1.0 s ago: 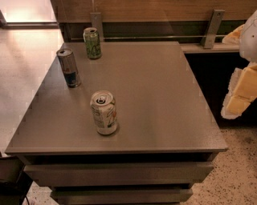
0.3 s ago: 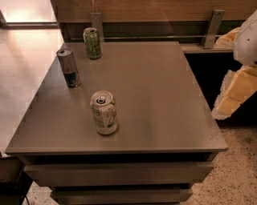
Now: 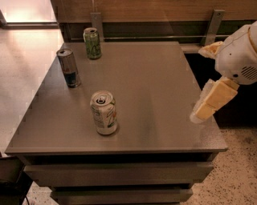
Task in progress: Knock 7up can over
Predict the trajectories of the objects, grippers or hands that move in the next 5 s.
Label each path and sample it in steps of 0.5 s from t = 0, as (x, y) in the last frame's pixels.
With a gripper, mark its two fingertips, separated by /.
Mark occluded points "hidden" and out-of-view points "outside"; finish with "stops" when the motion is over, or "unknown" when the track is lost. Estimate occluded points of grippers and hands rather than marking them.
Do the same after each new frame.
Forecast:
robot gripper with yellow fingers: (193, 120)/(200, 52) (169, 122)/(178, 61) (153, 123)/(160, 65) (141, 125)/(147, 66) (138, 123)/(145, 64) (136, 118)/(146, 62) (128, 115)/(143, 63) (120, 122)/(136, 69) (111, 129)/(127, 74) (105, 125)/(117, 84) (98, 121)/(106, 94)

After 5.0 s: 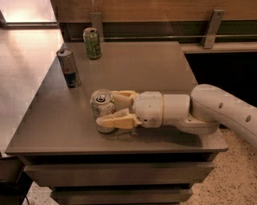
white 7up can: (104, 111) (103, 111) (102, 110) (104, 109) (112, 105) (113, 101) (110, 98) (112, 97) (116, 98) (121, 102) (117, 106)
robot gripper with yellow fingers: (98, 121)/(106, 94) (97, 121)/(105, 95) (96, 120)/(104, 96) (98, 118)/(106, 95) (105, 113)/(113, 90) (106, 110)/(113, 88) (102, 107)/(109, 86) (103, 106)/(109, 87) (108, 109)/(112, 89) (113, 113)/(117, 93) (111, 117)/(114, 97)

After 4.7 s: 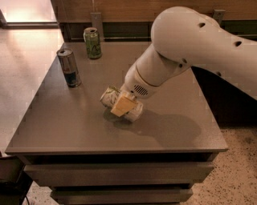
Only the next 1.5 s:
white 7up can: (122, 104) (115, 108) (113, 109) (113, 109)
robot gripper with yellow fingers: (114, 114)/(117, 94) (109, 119)/(112, 99) (108, 121)/(110, 100) (108, 121)/(110, 100)

